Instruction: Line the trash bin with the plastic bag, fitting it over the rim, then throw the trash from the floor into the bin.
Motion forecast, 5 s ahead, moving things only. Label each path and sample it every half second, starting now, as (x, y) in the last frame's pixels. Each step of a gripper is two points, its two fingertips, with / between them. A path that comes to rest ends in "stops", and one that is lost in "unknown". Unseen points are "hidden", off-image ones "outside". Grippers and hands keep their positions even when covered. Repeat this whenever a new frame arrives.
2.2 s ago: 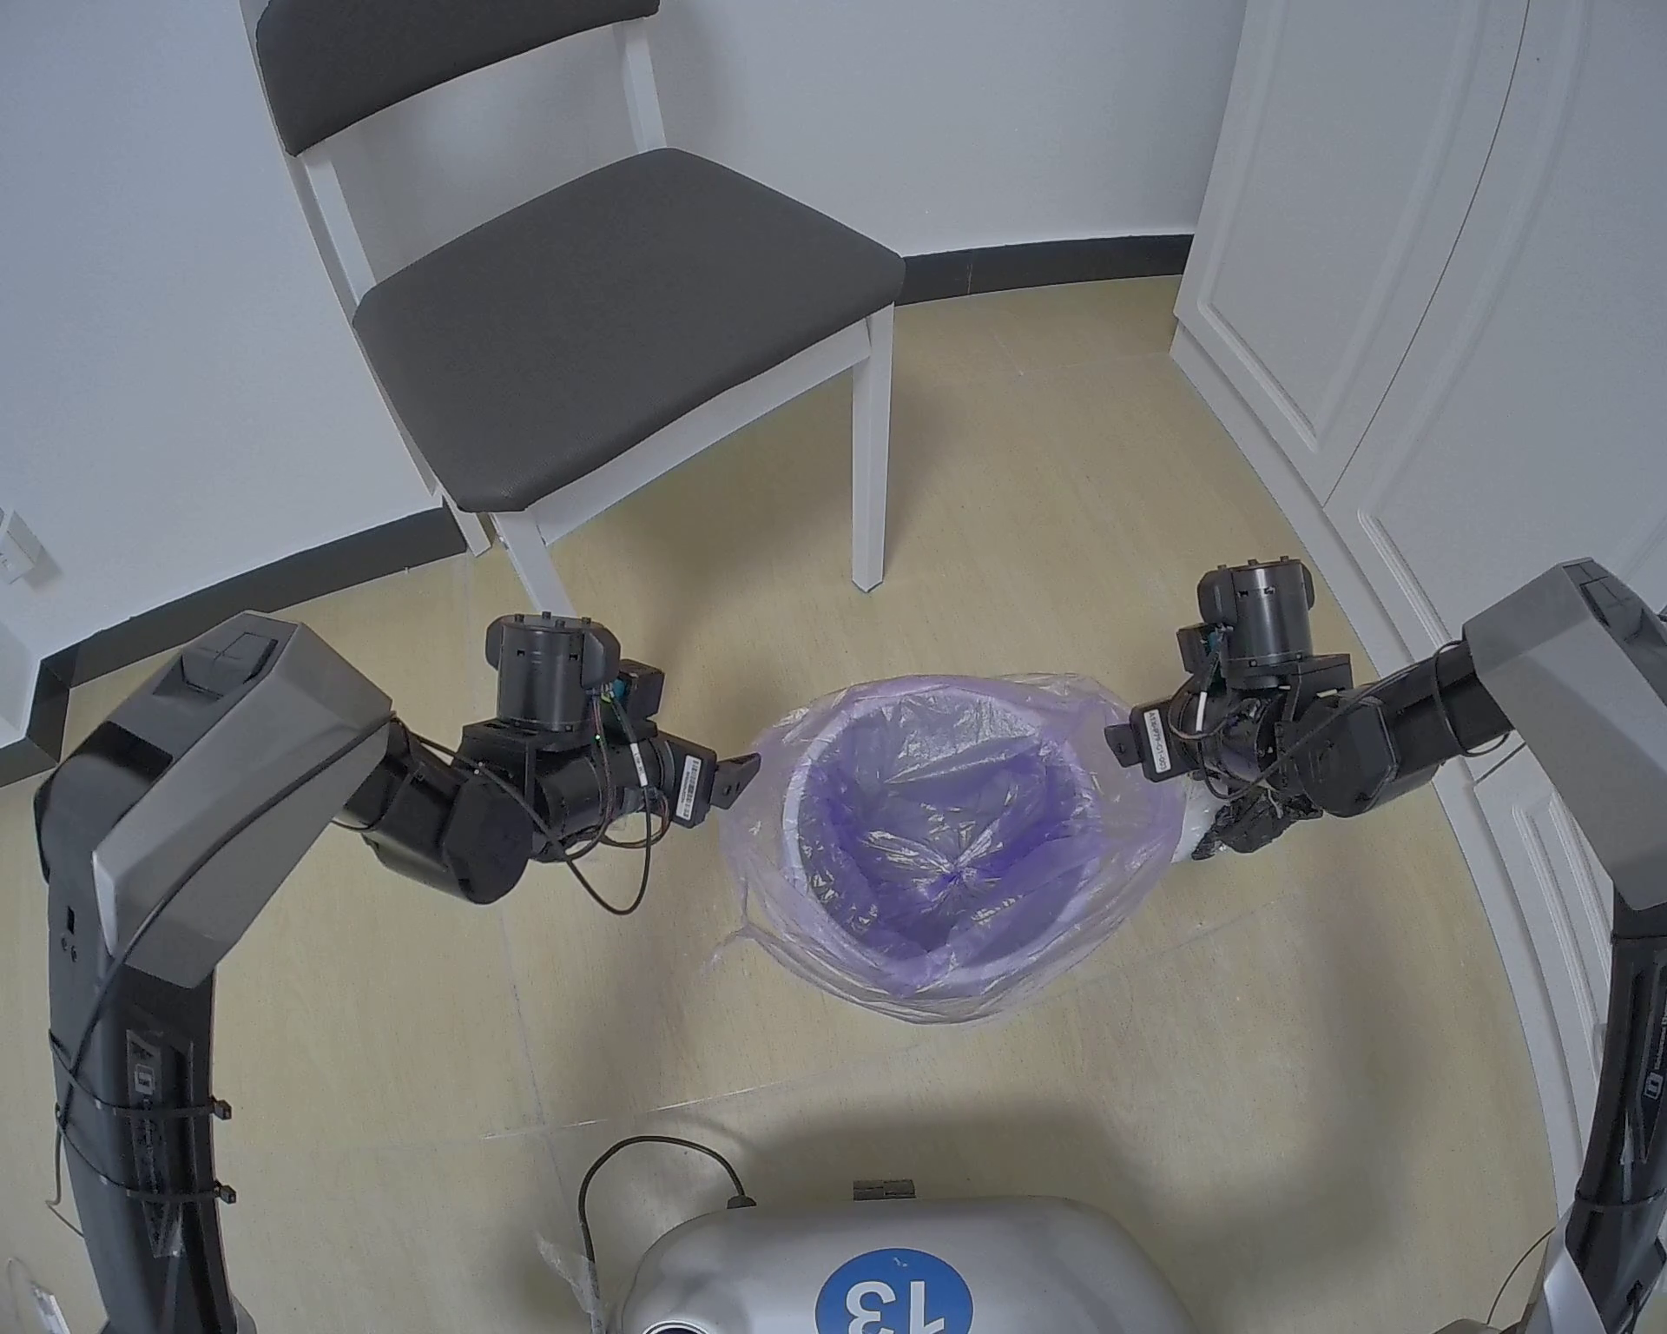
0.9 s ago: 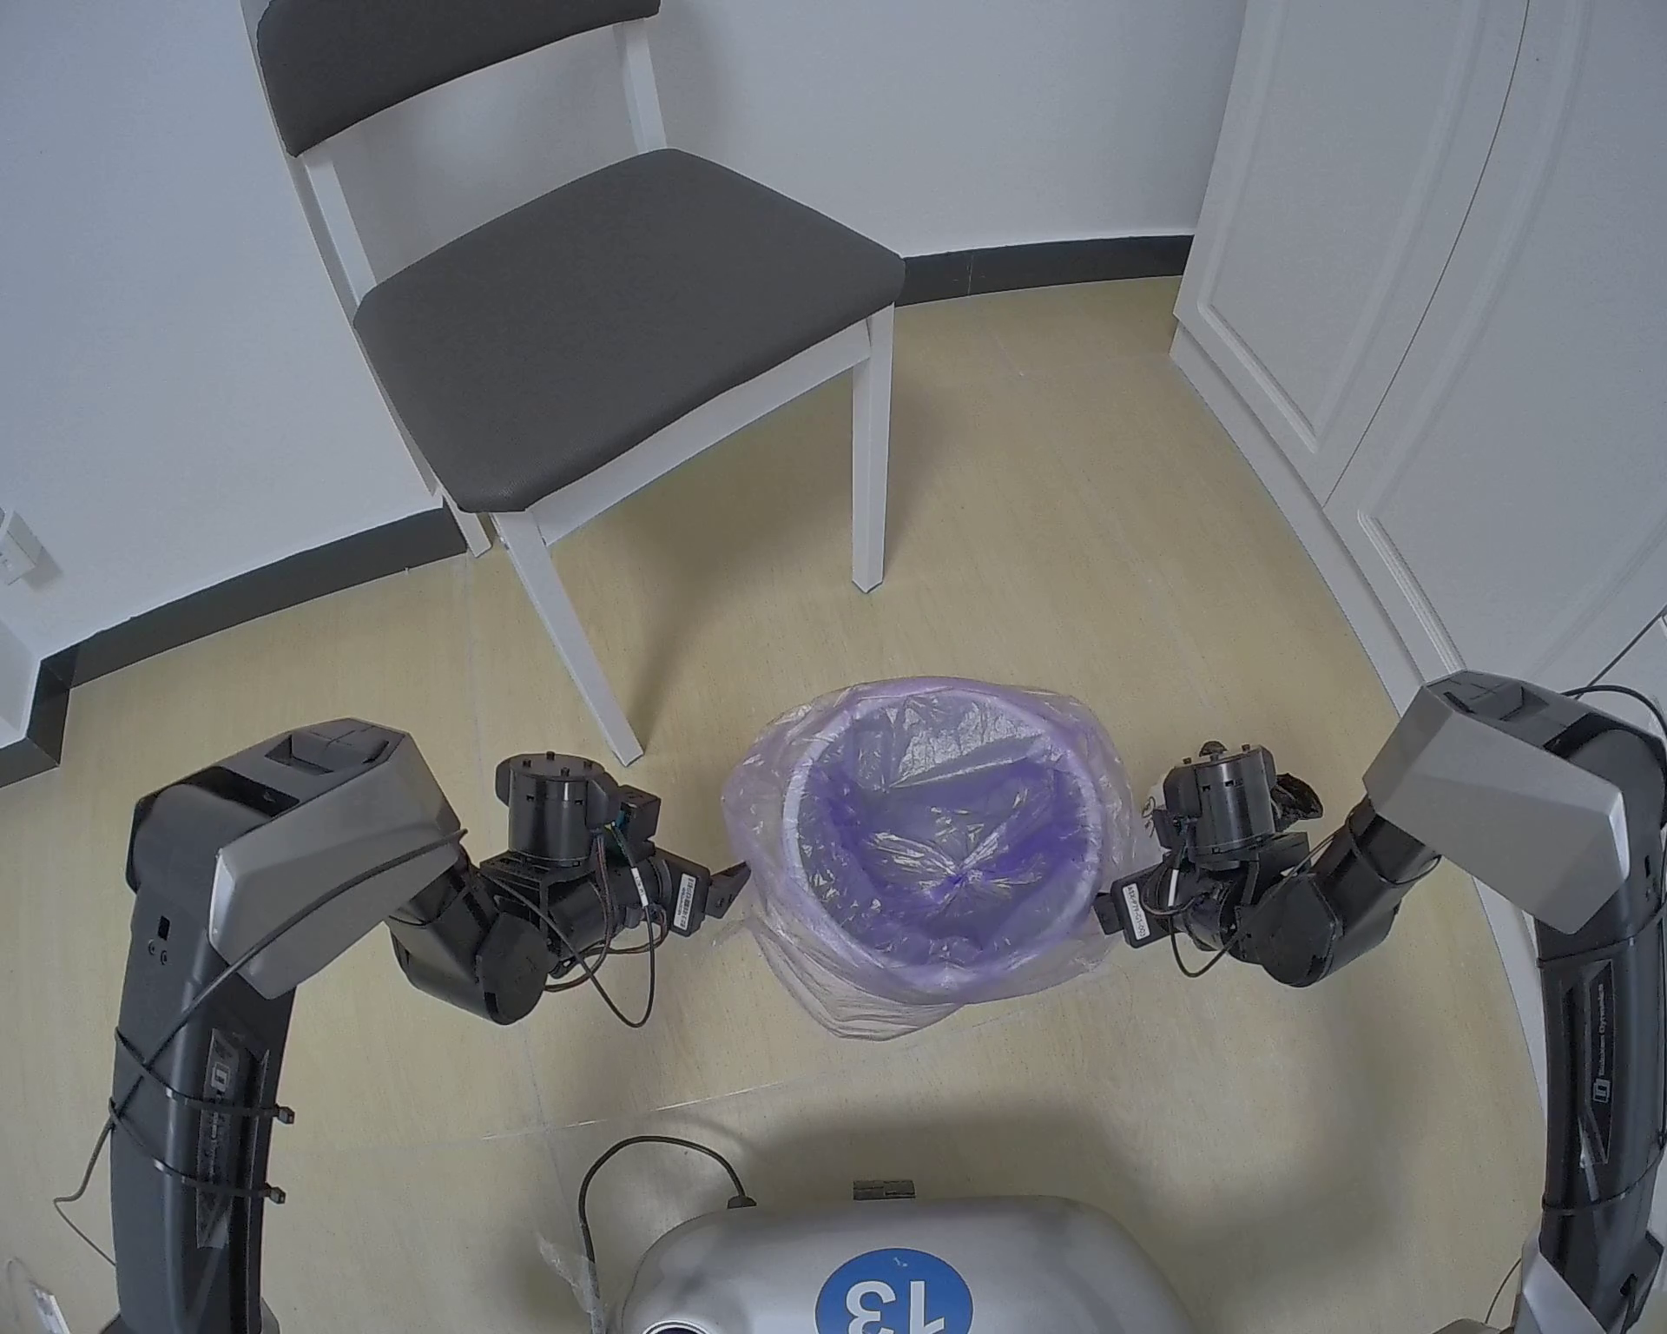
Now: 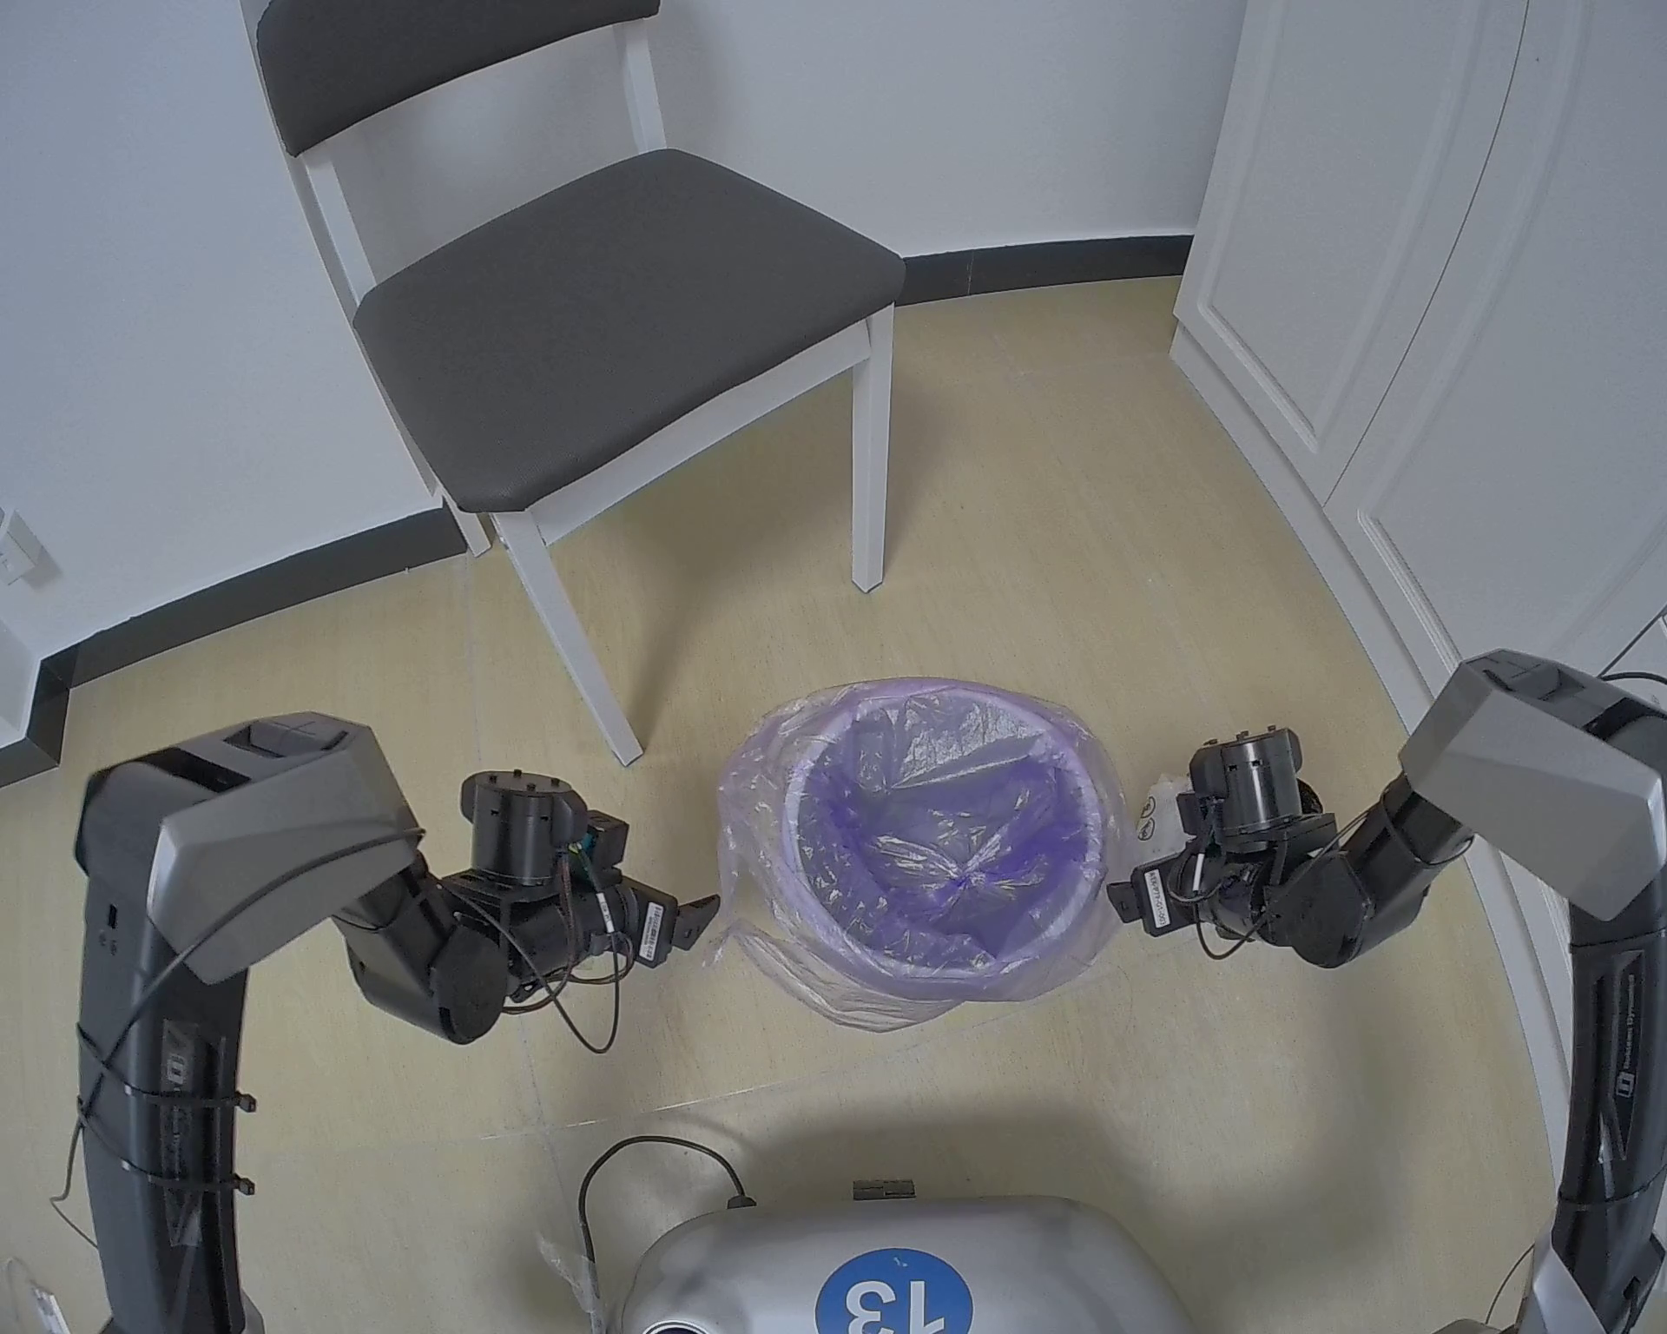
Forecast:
robot's left gripper: (587, 845)/(690, 890) (557, 785)/(670, 826) (622, 759)/(732, 793) (654, 804)/(758, 840) (681, 817)/(779, 851) (682, 818)/(777, 850) (659, 824)/(758, 858) (668, 814)/(769, 850) (636, 810)/(745, 849) (573, 757)/(699, 798) (441, 724)/(582, 746)
robot's right gripper: (1121, 894)/(1226, 860) (1171, 869)/(1283, 834) (1176, 861)/(1291, 825) (1176, 871)/(1291, 836) (1164, 884)/(1277, 850) (1148, 878)/(1257, 847) (1112, 846)/(1213, 818) (1087, 874)/(1183, 847) (1133, 864)/(1237, 835) (1232, 819)/(1348, 789) (1330, 717)/(1450, 712)

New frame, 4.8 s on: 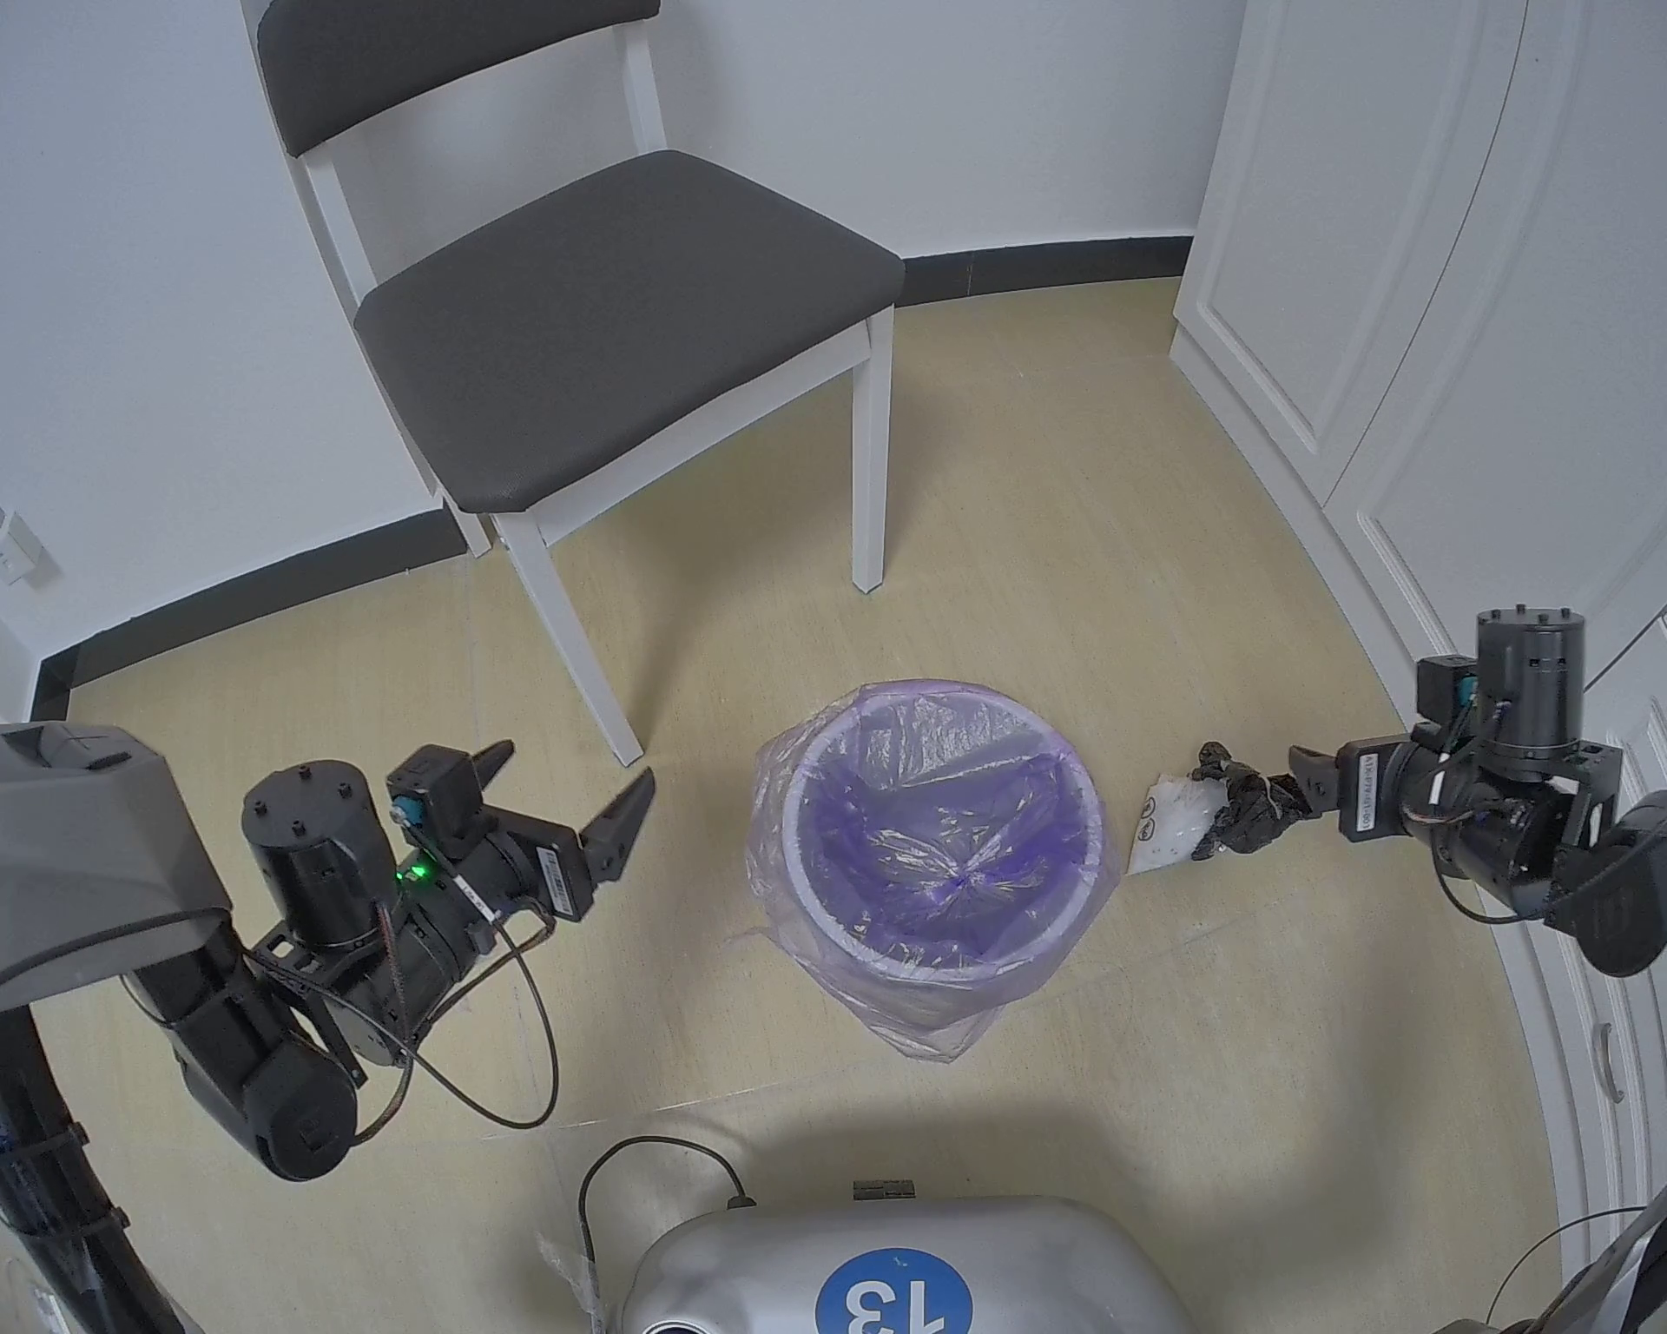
robot's left gripper: (475, 732)/(613, 759) (439, 718)/(582, 739) (440, 689)/(587, 709) (450, 696)/(599, 719) (463, 715)/(614, 745) (463, 718)/(617, 752) (468, 726)/(621, 761) (476, 728)/(631, 765) (491, 732)/(648, 771) (496, 741)/(653, 783) (505, 744)/(670, 791)
robot's right gripper: (1310, 759)/(1431, 746) (1341, 673)/(1457, 653) (1334, 747)/(1445, 717) (1306, 803)/(1416, 788) (1270, 711)/(1367, 724) (1253, 788)/(1332, 819) (1233, 816)/(1306, 849) (1221, 807)/(1293, 840) (1190, 813)/(1257, 852) (1215, 836)/(1229, 844) (1220, 842)/(1225, 845)

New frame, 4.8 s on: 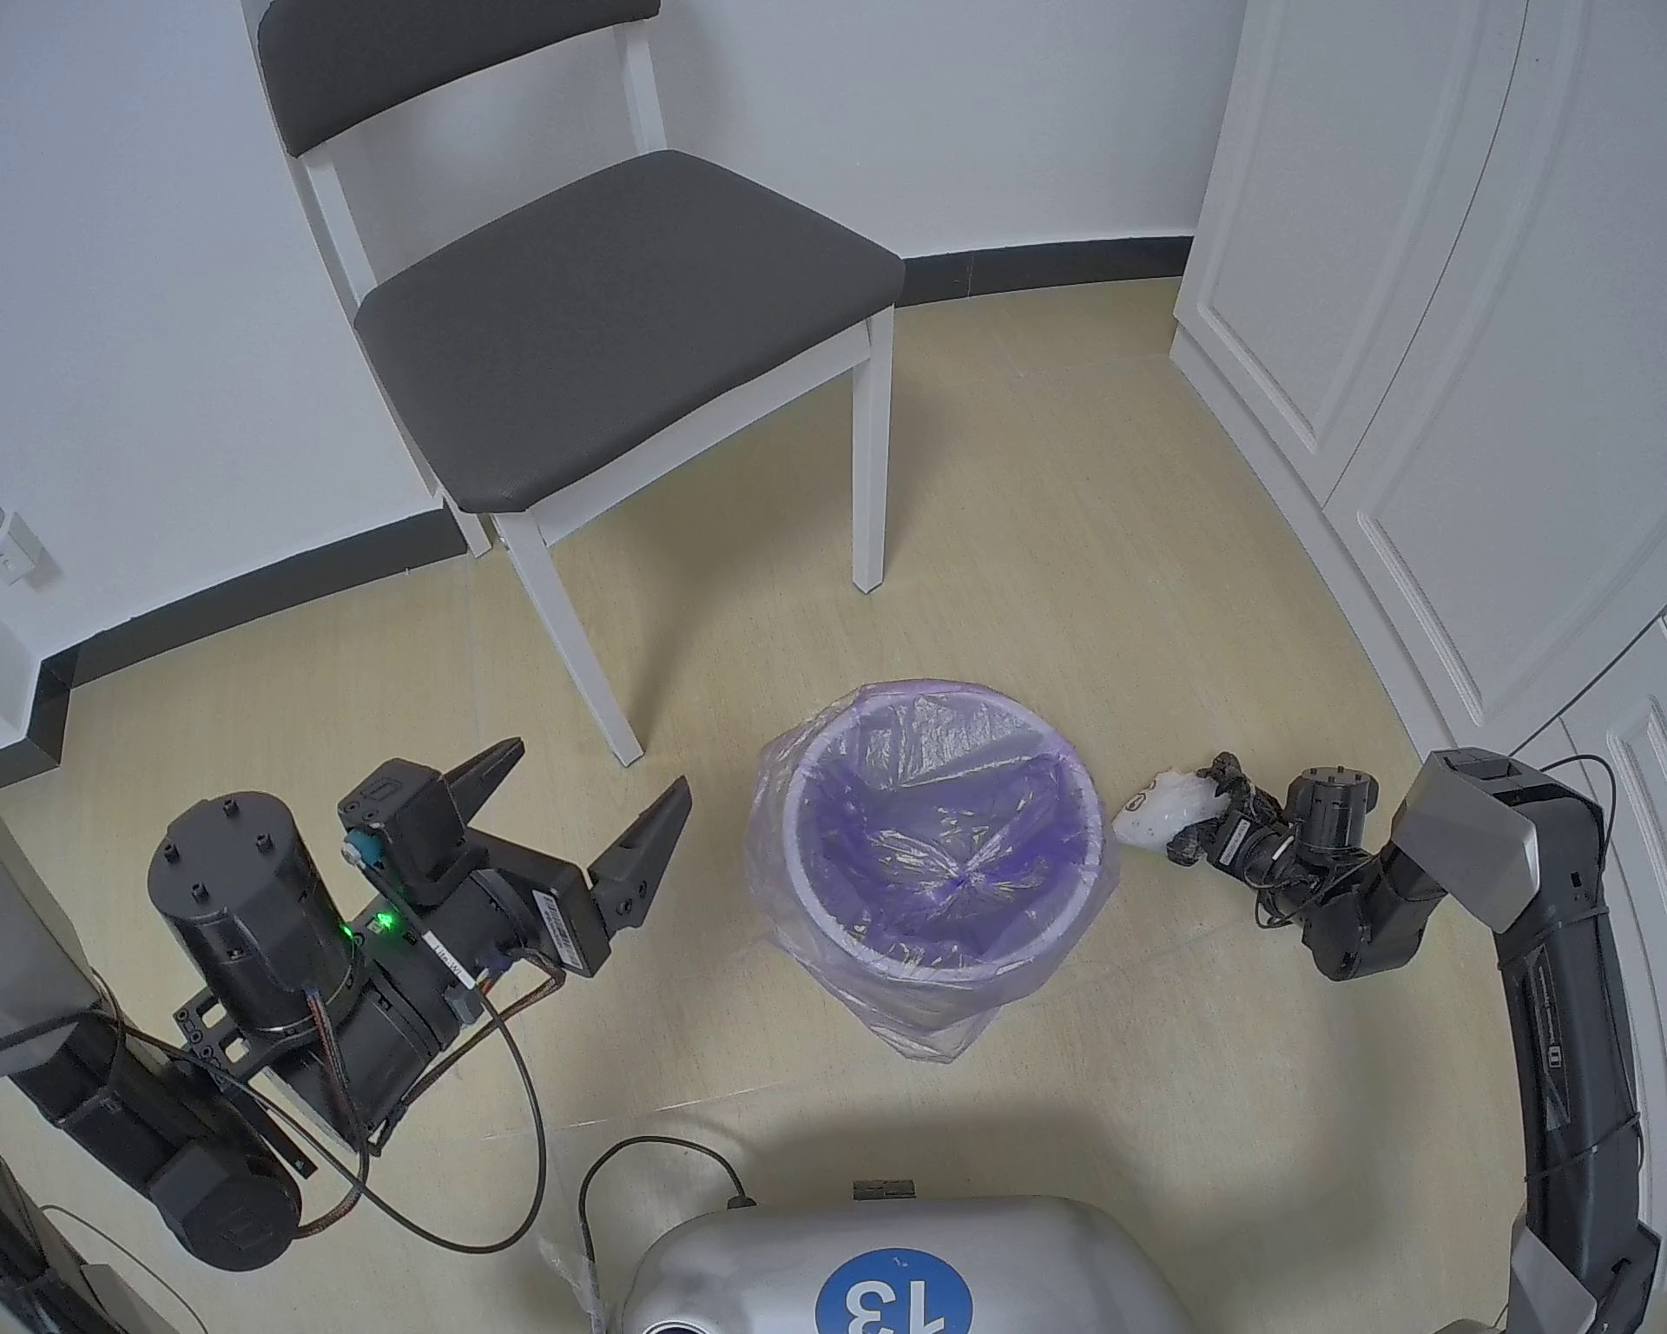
crumpled black and white trash: (1201, 813) (1217, 760) (1234, 707) (1224, 655) (1100, 659) (977, 827) (969, 837) (972, 855) (974, 808) (953, 796) (946, 847)
robot's right gripper: (1220, 840)/(1225, 842) (1213, 852)/(1218, 855) (1239, 801)/(1244, 804) (1288, 647)/(1294, 650) (1106, 713)/(1115, 714) (1024, 877)/(1034, 876) (1013, 878)/(1022, 878) (1026, 883)/(1035, 882) (1014, 832)/(1023, 833) (990, 835)/(999, 836) (985, 881)/(994, 880)

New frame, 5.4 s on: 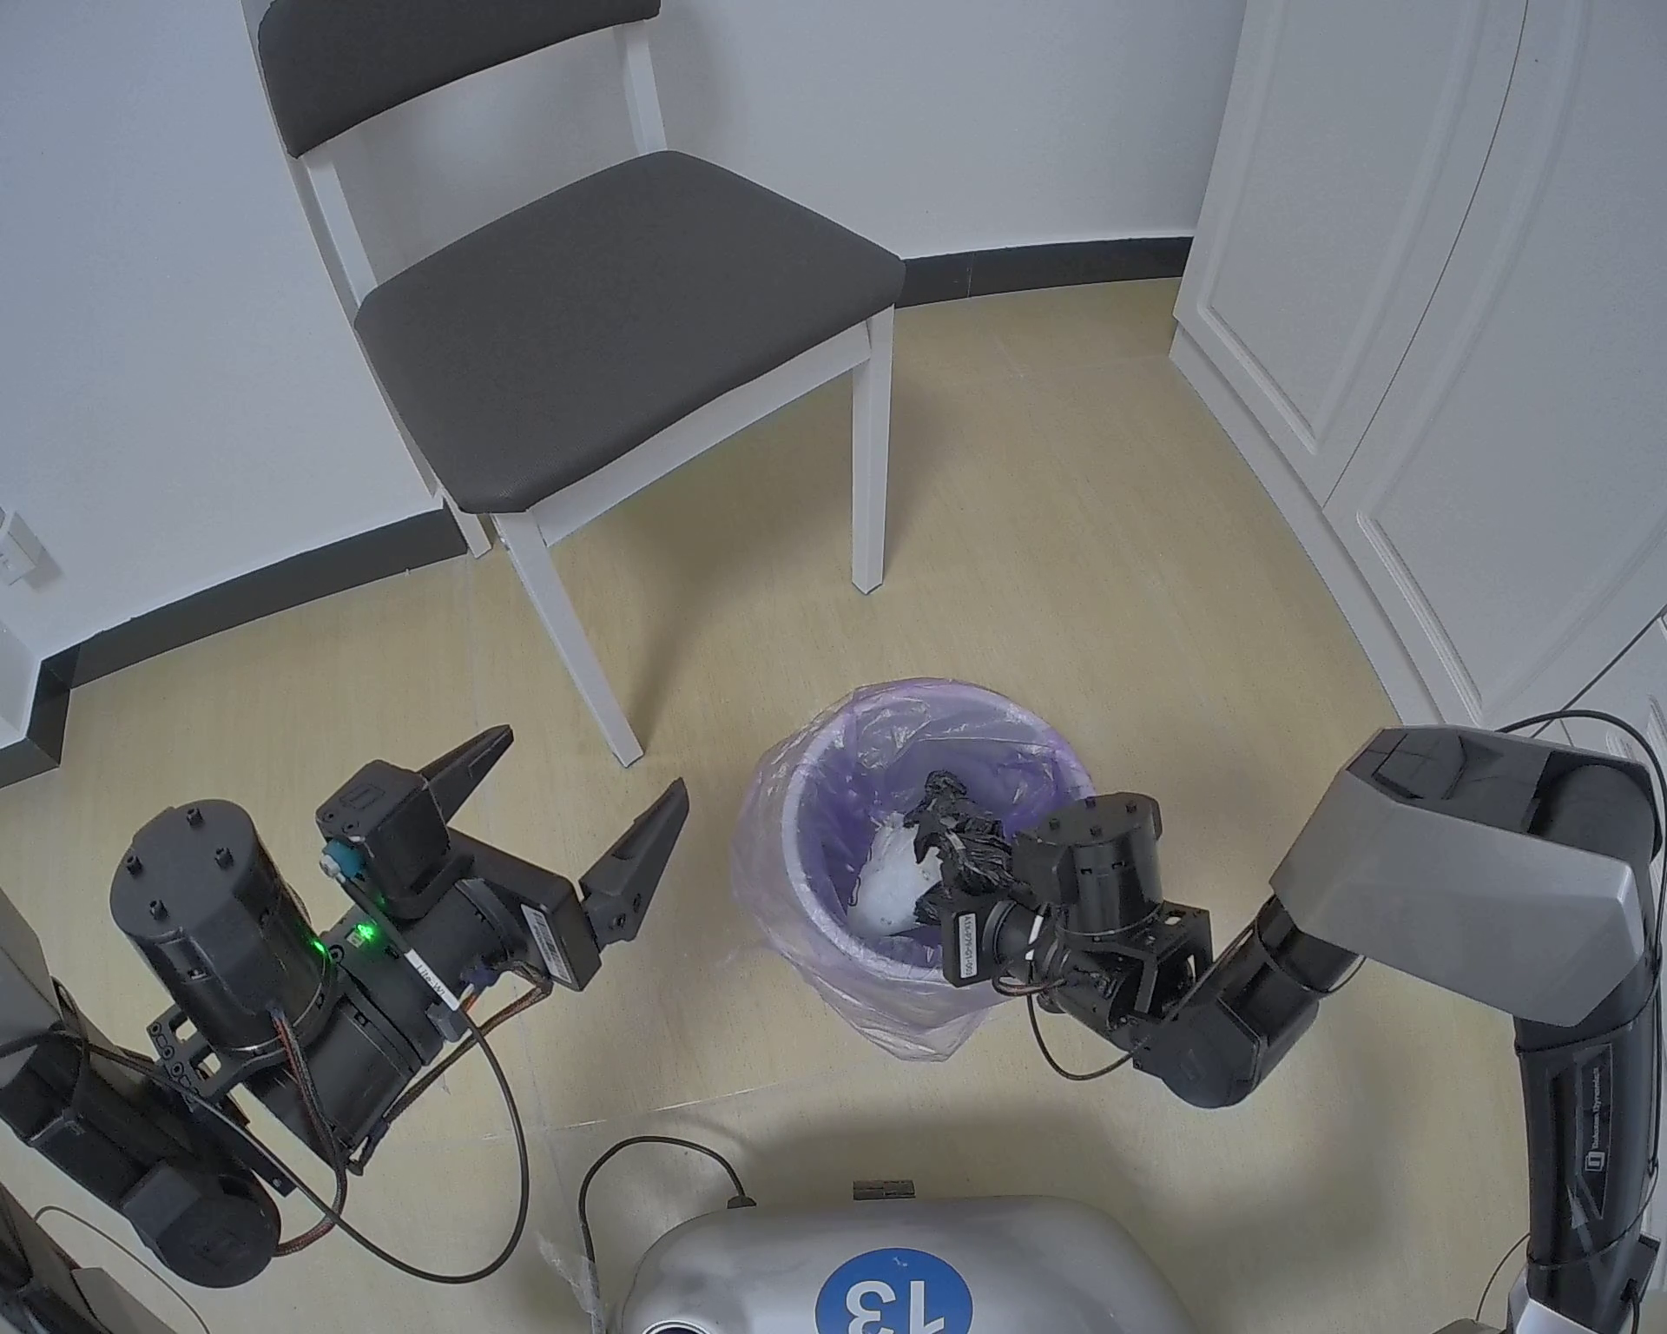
robot's left gripper: (490, 732)/(657, 789) (485, 730)/(653, 788) (483, 727)/(653, 789) (486, 730)/(656, 792) (488, 734)/(658, 796) (489, 735)/(659, 797) (491, 737)/(659, 800) (492, 741)/(661, 804) (551, 752)/(708, 804) (601, 746)/(722, 773) (630, 815)/(734, 841)
robot's right gripper: (954, 894)/(963, 892) (937, 844)/(945, 840) (964, 849)/(973, 845) (956, 856)/(964, 852) (943, 865)/(955, 859) (896, 892)/(1003, 837) (895, 879)/(1003, 823) (892, 832)/(1006, 776) (1033, 756)/(1152, 699) (1129, 806)/(1238, 753) (1131, 852)/(1234, 804)

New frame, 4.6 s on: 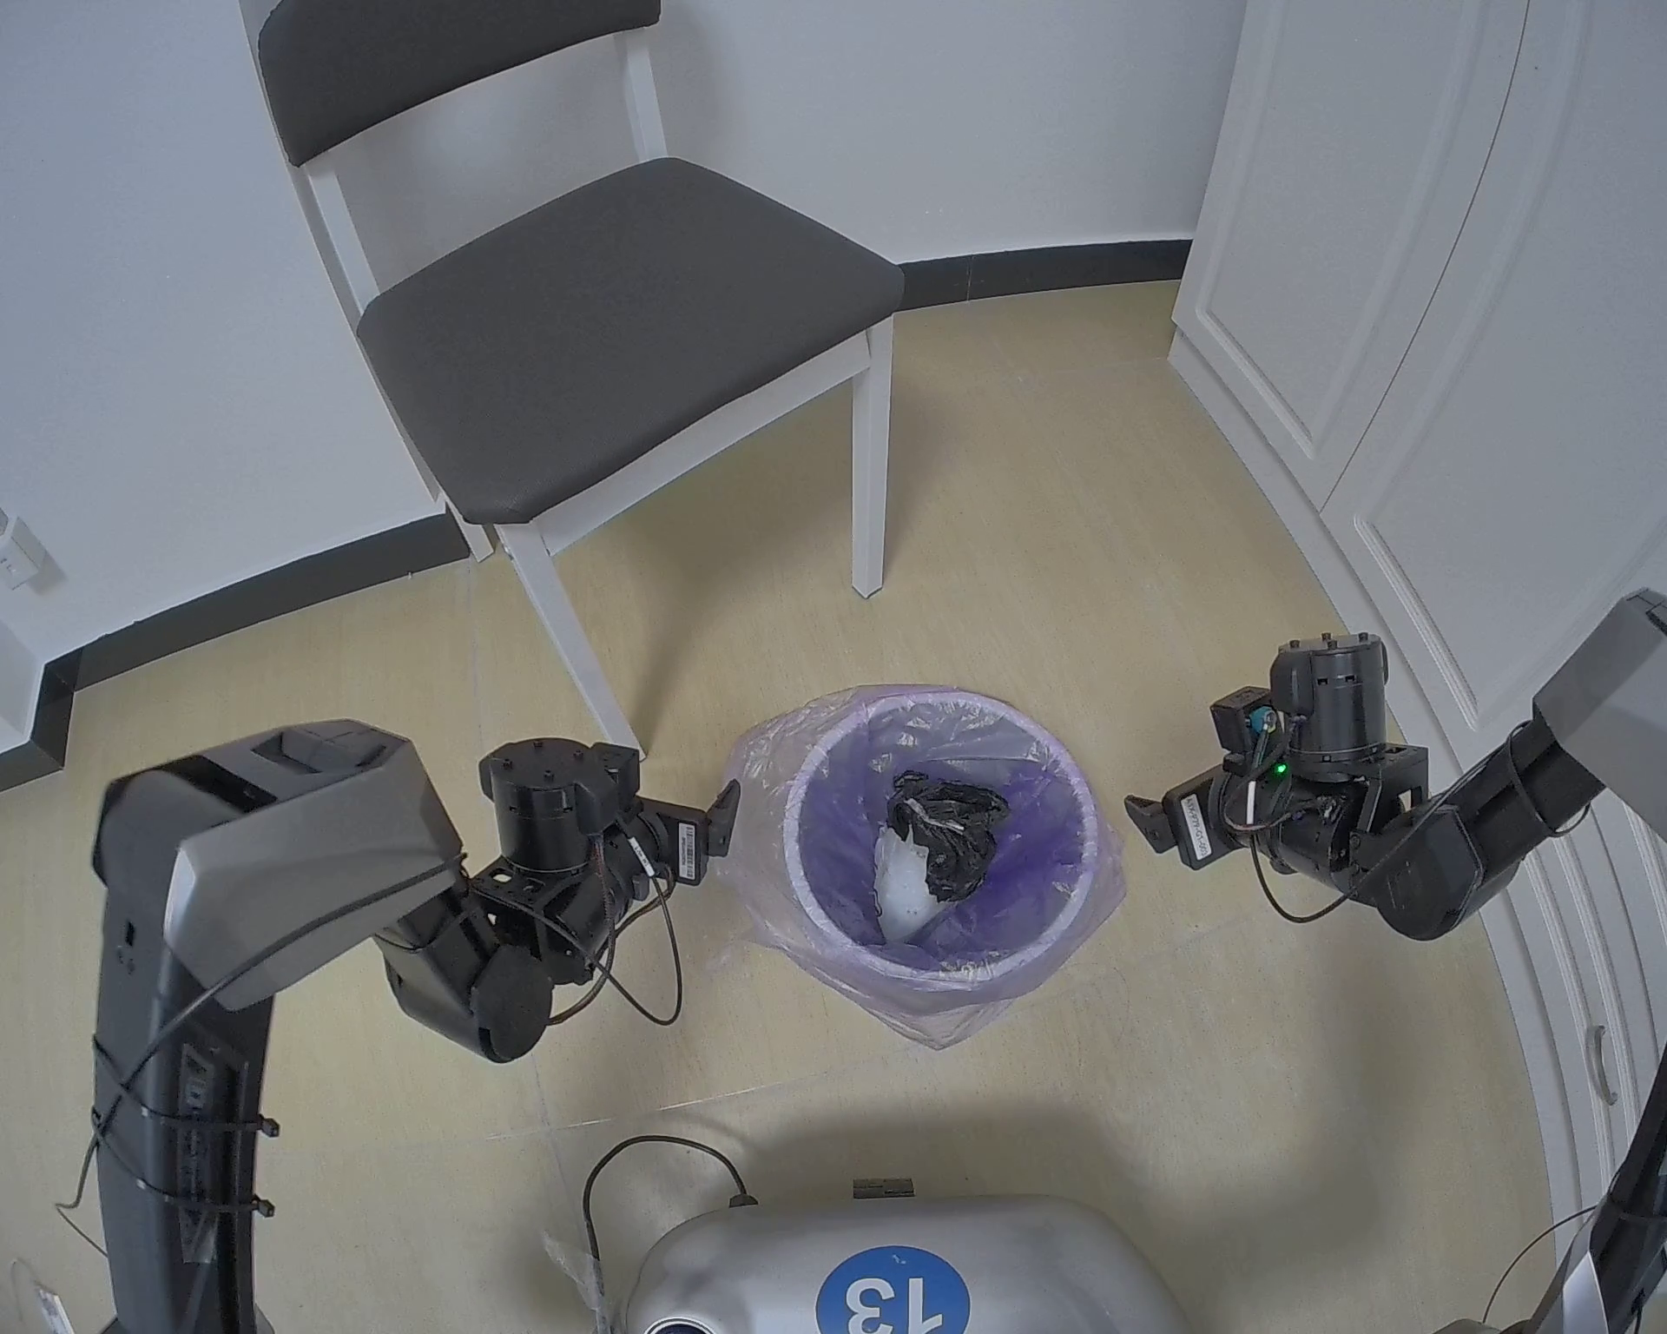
robot's left gripper: (606, 762)/(722, 787) (637, 818)/(739, 845) (661, 811)/(758, 837) (622, 818)/(720, 846) (606, 753)/(710, 773) (660, 773)/(761, 793) (682, 798)/(777, 817) (655, 784)/(755, 794) (573, 707)/(690, 714) (393, 620)/(535, 648) (123, 621)/(255, 642)
robot's right gripper: (1135, 813)/(1243, 762) (1130, 861)/(1232, 814) (1105, 882)/(1201, 837) (1094, 863)/(1184, 825) (1115, 874)/(1208, 834) (1126, 864)/(1220, 823) (1127, 859)/(1223, 817) (1145, 838)/(1244, 799) (1181, 795)/(1292, 769) (1307, 618)/(1428, 618) (1558, 654)/(1652, 667)

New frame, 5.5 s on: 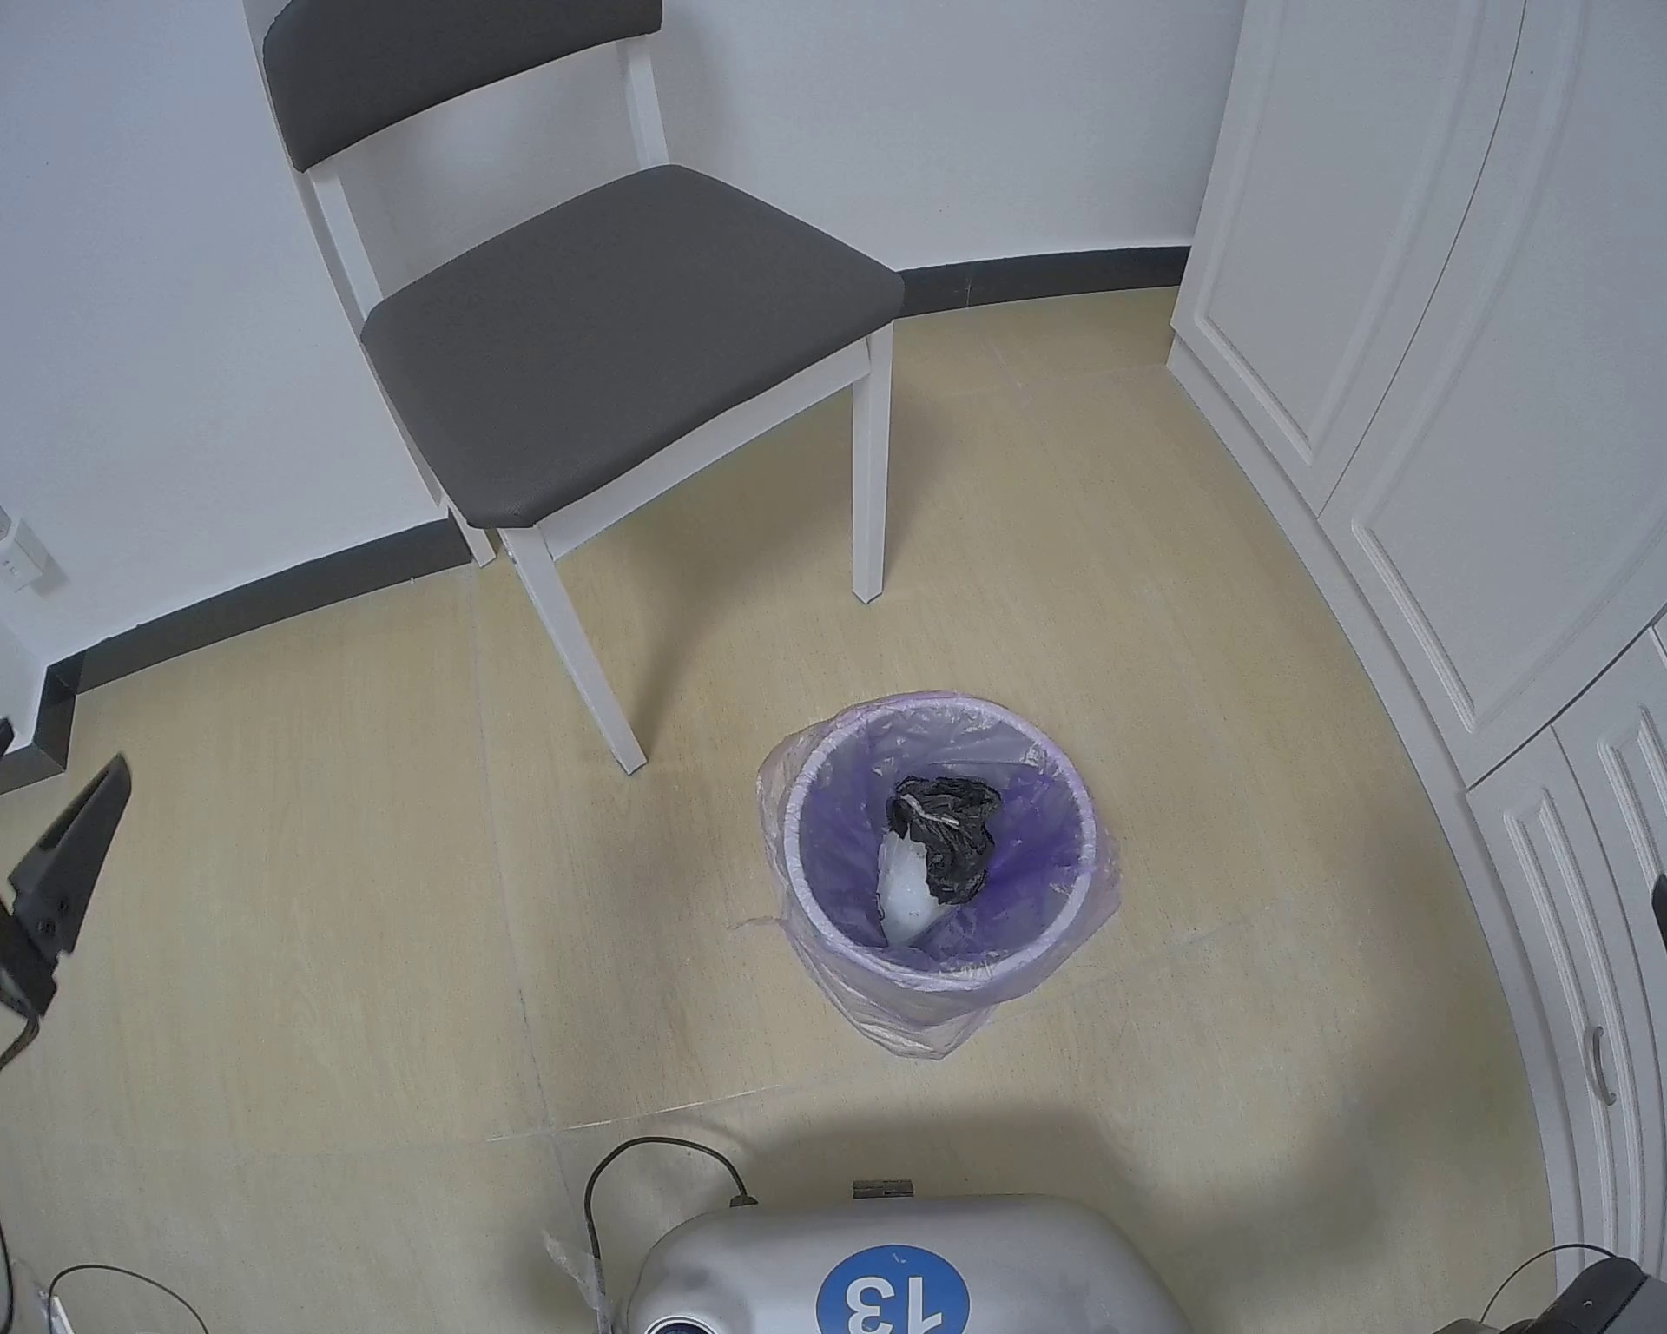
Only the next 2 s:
robot's left gripper: outside/(85, 812) outside outside (40, 1087)/(160, 1163) (74, 1119)/(193, 1184)
robot's right gripper: outside outside (1643, 1060)/outside (1574, 1118)/(1659, 1057) (1557, 1134)/(1645, 1074)

